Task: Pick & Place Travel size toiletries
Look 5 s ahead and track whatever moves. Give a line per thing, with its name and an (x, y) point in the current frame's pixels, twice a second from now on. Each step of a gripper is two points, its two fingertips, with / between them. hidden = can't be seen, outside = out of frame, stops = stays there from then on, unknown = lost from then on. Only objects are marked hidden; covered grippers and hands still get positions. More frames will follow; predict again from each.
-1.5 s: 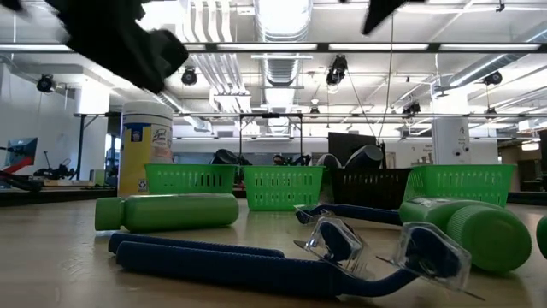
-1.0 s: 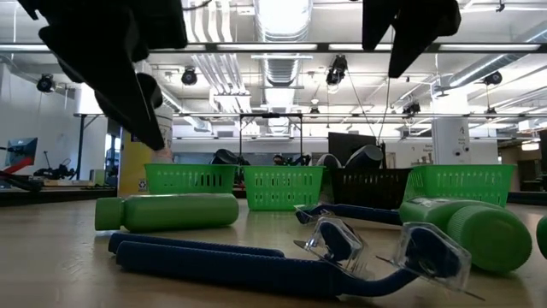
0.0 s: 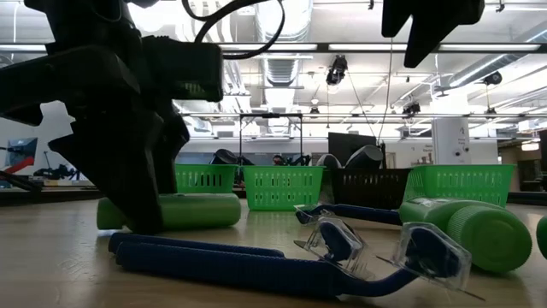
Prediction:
small green bottle: (169, 211) (205, 176) (242, 140) (266, 129) (273, 153) hidden hidden hidden hidden hidden hidden
robot's left gripper: (173, 224)/(159, 234) (202, 127)/(186, 130) (252, 121)/(236, 132) (274, 134)/(257, 146) (278, 139)/(255, 154) (257, 105)/(243, 121) (218, 109)/(196, 108) (228, 134)/(208, 137) (234, 147)/(207, 153) (232, 157)/(209, 161) (230, 159)/(216, 162)
robot's right gripper: (390, 39)/(410, 67) (398, 31)/(420, 55) outside/(432, 20) outside/(436, 21) outside/(437, 20) outside/(435, 20) (413, 8)/(439, 30) (415, 21)/(441, 40) (403, 27)/(432, 47) stops

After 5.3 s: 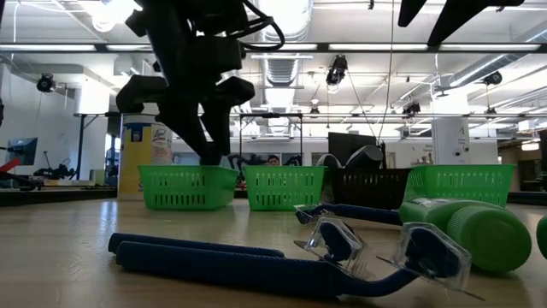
blue disposable razor: (352, 214) (352, 214) (352, 214) (352, 214) (352, 214) (352, 214) (354, 213) (356, 195) (374, 118) (437, 102) hidden
robot's left gripper: (224, 152)/(206, 156) (219, 141)/(207, 145) (213, 149)/(197, 155) (216, 106)/(194, 104) (150, 74)/(97, 55) (66, 47)/outside (73, 25)/outside (67, 28)/outside (79, 29)/(31, 7) (119, 23)/(88, 1) (138, 52)/(115, 36)
robot's right gripper: (404, 29)/(431, 47) (405, 29)/(430, 46) (404, 29)/(429, 46) (407, 29)/(433, 47) (387, 100)/(406, 118) (324, 179)/(344, 187) (344, 224)/(359, 224) (355, 237)/(359, 236) (355, 111)/(357, 112) (443, 143)/(446, 143) (436, 151)/(459, 155)

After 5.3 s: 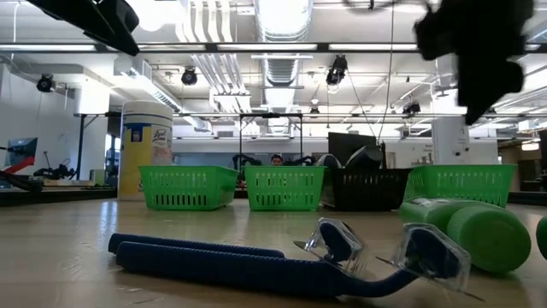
small green bottle: (544, 236) (544, 236) hidden hidden (345, 24) (332, 14) (324, 7) (325, 6) (319, 17) (286, 75) (267, 127)
robot's left gripper: (135, 53)/(110, 36) (127, 56)/(98, 39) (116, 54)/(80, 32) (115, 54)/(80, 33) (135, 39)/(93, 31) (233, 6)/(211, 32) outside/(263, 17) outside/(278, 17) (289, 6)/(280, 19) (260, 61)/(256, 70) (248, 131)/(247, 138)
robot's right gripper: (460, 109)/(469, 126) outside outside outside (440, 30)/(436, 55) (322, 12)/(327, 35) outside/(322, 20) outside/(322, 20) outside/(325, 28) (332, 1)/(350, 35) (356, 3)/(382, 27)

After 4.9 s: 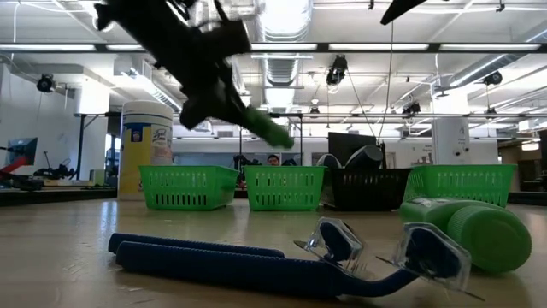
small green bottle: (467, 232) (467, 232) (467, 232) (467, 232) (470, 232) (473, 233) (477, 234) (483, 234) (374, 117) (275, 14) (266, 12)
robot's left gripper: (245, 115)/(246, 122) (270, 127)/(270, 133) (274, 132)/(273, 140) (260, 118)/(253, 126) (184, 96)/(161, 95) (159, 60)/(137, 46) (155, 61)/(132, 47) (156, 67)/(132, 56) (182, 23)/(162, 22) outside (233, 4)/outside
robot's right gripper: (355, 1)/(382, 25) (358, 13)/(383, 33) (361, 13)/(388, 35) (376, 13)/(400, 39) (439, 56)/(499, 74) (411, 204)/(516, 205) (398, 238)/(478, 239) (397, 233)/(455, 236) (303, 74)/(324, 86) (283, 10)/(293, 24) (274, 7)/(284, 21)

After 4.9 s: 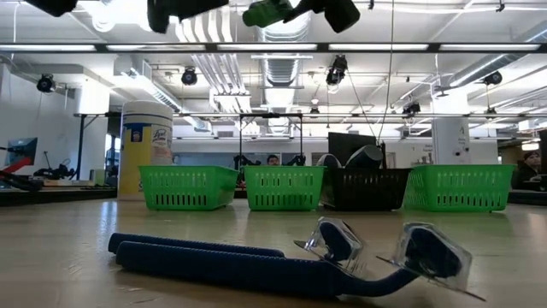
small green bottle: (267, 12) (266, 11) (265, 11) (258, 34) (246, 72) (276, 110) (281, 148) hidden hidden hidden hidden
robot's left gripper: outside (244, 23)/(257, 4) (260, 23)/(271, 10) (260, 25)/(267, 18) (248, 69)/(255, 64) (259, 119)/(266, 119) (261, 149)/(268, 151) (267, 151)/(278, 152) (252, 102)/(247, 100) (146, 82)/(104, 63) (121, 131)/(24, 117)
robot's right gripper: (274, 6)/(284, 21) (273, 6)/(283, 20) (271, 5)/(281, 21) (270, 4)/(283, 23) outside/(325, 17) outside/(333, 14) outside/(345, 10) outside/(347, 11) outside/(345, 19) outside/(402, 22) outside/(458, 51)

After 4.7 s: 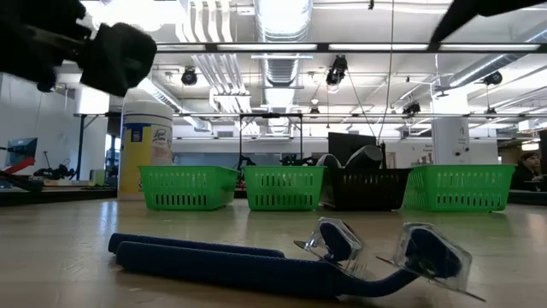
blue disposable razor: (242, 251) (242, 251) (242, 251) (242, 251) (242, 251) (242, 253) (254, 251) (303, 204) hidden hidden hidden
blue disposable razor: (297, 269) (297, 269) (297, 269) (297, 269) (297, 269) (288, 273) (268, 288) (331, 284) stops
robot's left gripper: (124, 92)/(58, 78) (139, 164)/(33, 165) (99, 135)/(39, 125) (118, 119)/(69, 110) (146, 176)/(93, 175) (158, 247)/(99, 257) (140, 258)/(125, 261) (247, 172)/(243, 170) outside outside outside
robot's right gripper: outside/(434, 42) outside/(481, 47) outside outside outside outside outside outside outside outside outside

